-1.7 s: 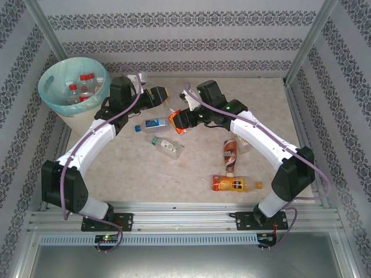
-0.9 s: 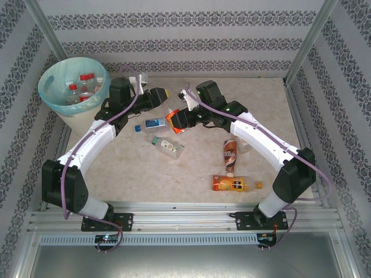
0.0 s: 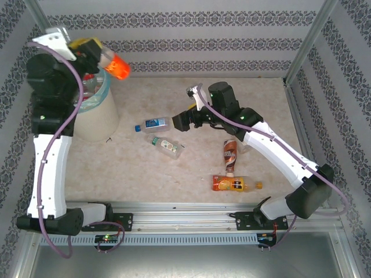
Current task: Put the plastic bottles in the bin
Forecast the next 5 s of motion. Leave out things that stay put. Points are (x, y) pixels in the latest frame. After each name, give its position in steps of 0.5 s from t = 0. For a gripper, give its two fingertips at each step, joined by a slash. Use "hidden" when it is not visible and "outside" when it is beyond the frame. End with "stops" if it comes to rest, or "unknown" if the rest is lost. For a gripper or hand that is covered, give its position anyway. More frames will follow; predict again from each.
orange-label bottle: (110, 61) (75, 81) (67, 94) hidden hidden hidden (61, 100) stops
clear green-banded bottle: (239, 137) (239, 137) (239, 137) (239, 137) (239, 137) (239, 137) (239, 137) (239, 137) (239, 136) (240, 132) (239, 124)
brown coffee bottle: (230, 157) (230, 157) (230, 157) (230, 157) (230, 157) (230, 157) (230, 157) (230, 157) (231, 157) (238, 157) (240, 156)
robot's left gripper: (86, 41)/(94, 39) (34, 56)/(44, 54) (53, 80)/(61, 79) (63, 86)/(71, 86) (36, 52)/(58, 50) (125, 61)/(142, 68) (188, 111)/(196, 123) (191, 115)/(199, 125) (190, 117)/(199, 127) (190, 116)/(198, 126) (188, 113)/(198, 122)
robot's right gripper: (173, 119)/(188, 110) (175, 125)/(190, 114) (175, 125)/(190, 115) (174, 127)/(189, 117) (173, 124)/(188, 115) (188, 124)/(205, 120) (232, 137)/(250, 142) (242, 140)/(260, 147) (238, 140)/(255, 144) (238, 141)/(250, 143) (240, 136)/(250, 137)

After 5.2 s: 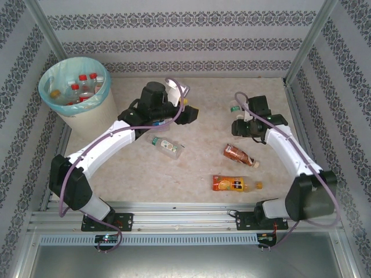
clear green-banded bottle: (239, 120) (213, 104) (198, 106) (190, 105) (161, 95) (117, 81) (82, 70) (88, 76) (89, 79) (90, 81) (92, 82)
robot's left gripper: (187, 102)/(198, 110) (181, 85)/(192, 87) (187, 86)/(194, 86) (189, 88)/(193, 88) (101, 41)/(108, 40) (56, 46)/(64, 44) (67, 54)/(74, 51) (80, 60)/(87, 59) (78, 59)/(86, 58) (78, 60)/(86, 58) (83, 64)/(90, 61)
robot's right gripper: (236, 130)/(246, 130) (211, 117)/(222, 115) (195, 120)/(204, 117) (192, 121)/(203, 118) (190, 115)/(209, 110) (189, 115)/(208, 109) (186, 115)/(204, 109) (184, 116)/(202, 111) stops

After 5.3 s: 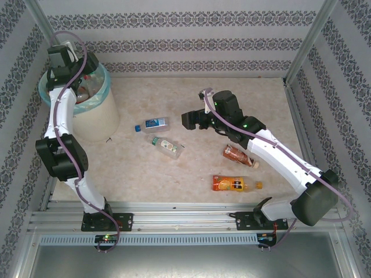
orange-label bottle: (236, 184) (236, 184) (236, 184) (236, 184) (236, 184) (236, 184) (234, 181) (236, 174) (219, 159) (188, 141) (162, 126)
robot's left gripper: (80, 64)/(92, 58) (67, 56)/(80, 51) (132, 77)/(144, 81) (178, 125)/(184, 136) (177, 124)/(183, 136) (173, 122)/(180, 135) (172, 121)/(179, 134) (169, 118)/(178, 131) (162, 95)/(174, 101) (162, 89)/(170, 92) (164, 92)/(169, 93)
robot's right gripper: (183, 117)/(201, 112) (184, 117)/(201, 113) (195, 124)/(213, 122) (222, 152)/(241, 157) (225, 174)/(238, 189) (225, 177)/(234, 193) (217, 174)/(224, 188) (223, 175)/(229, 185) (211, 150)/(220, 156) (167, 135)/(175, 133) (156, 139)/(162, 136)

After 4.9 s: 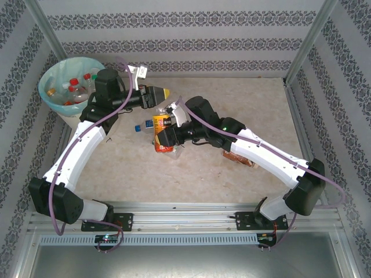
clear green-banded bottle: (96, 83) (96, 83) (96, 83) (97, 82) (97, 81) (97, 80) (96, 81) (95, 82) (95, 82) (103, 78) (113, 77)
orange-label bottle: (163, 126) (161, 125) (117, 77) (88, 81) (65, 85) (69, 84) (67, 77) (66, 77) (67, 85) (73, 86) (91, 89)
cream bin with blue liner: (79, 99) (79, 99) (79, 99) (79, 99) (79, 99) (79, 99) (78, 99) (78, 99) (78, 99) (85, 99) (95, 99)
robot's left gripper: (163, 91)/(169, 92) (161, 89)/(162, 90) (96, 41)/(102, 41) (17, 33)/(26, 31) (46, 51)/(53, 50) (57, 55)/(64, 56) (52, 48)/(59, 48) (45, 43)/(52, 42) (48, 56)/(55, 55) (51, 61)/(57, 59) (74, 66)/(80, 64)
robot's right gripper: (157, 138)/(163, 135) (155, 139)/(167, 132) (156, 134)/(172, 124) (159, 135)/(174, 124) (160, 138)/(175, 127) (159, 139)/(174, 128) (156, 140)/(170, 128) (155, 140)/(169, 128) (153, 143)/(166, 131) (151, 145)/(165, 133) (150, 147)/(164, 135)

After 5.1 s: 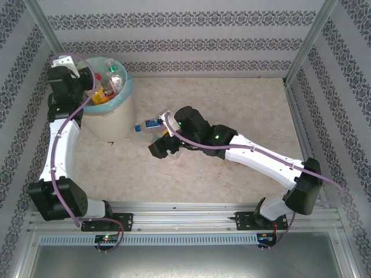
clear green-banded bottle: (115, 77) (117, 80) (120, 82) stops
orange-label bottle: (96, 90) (102, 94) (108, 98) (111, 98) (113, 98) (115, 98) (118, 98) stops
clear green-banded bottle: (166, 147) (166, 147) (166, 147) (166, 147) (166, 147) (166, 147) (166, 147) (166, 147) (168, 146) (172, 146) (176, 145)
cream bin with blue liner: (97, 99) (100, 102) (103, 106) stops
robot's left gripper: (81, 71)/(87, 69) (96, 81)/(102, 80) (105, 83)/(111, 83) (109, 81)/(115, 82) (93, 88)/(112, 86) (106, 85)/(107, 85) (113, 90)/(113, 90) (92, 83)/(106, 83) (99, 86)/(118, 90) (100, 86)/(119, 90) (106, 82)/(123, 87)
robot's right gripper: (150, 147)/(163, 135) (148, 150)/(161, 137) (147, 153)/(160, 140) (146, 153)/(158, 140) (145, 152)/(158, 139) (144, 152)/(157, 139) (145, 151)/(159, 139) (155, 150)/(169, 139) (160, 156)/(174, 143) (165, 158)/(174, 148) (175, 155)/(183, 148)

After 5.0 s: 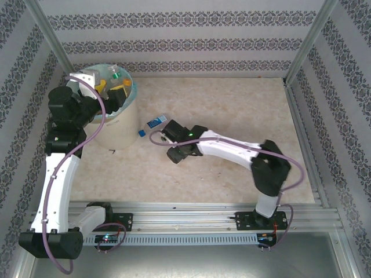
clear green-banded bottle: (176, 145) (170, 119) (163, 106) (156, 107) (136, 90) (94, 86) (80, 95) (88, 98) (92, 96) (98, 97) (105, 98)
robot's left gripper: (106, 82)/(123, 87) (133, 83)/(143, 87) (145, 84)/(150, 88) (151, 88)/(153, 90) (140, 76)/(144, 79) (68, 56)/(79, 56) (73, 74)/(83, 74) (82, 79)/(91, 80) (81, 83)/(97, 84) (94, 87)/(106, 87) (107, 93)/(115, 92)
robot's right gripper: (174, 156)/(182, 148) (174, 132)/(184, 124) (165, 120)/(175, 111) (157, 125)/(166, 116) (154, 127)/(172, 110) (156, 124)/(175, 107) (157, 124)/(176, 107) (158, 125)/(177, 108) stops

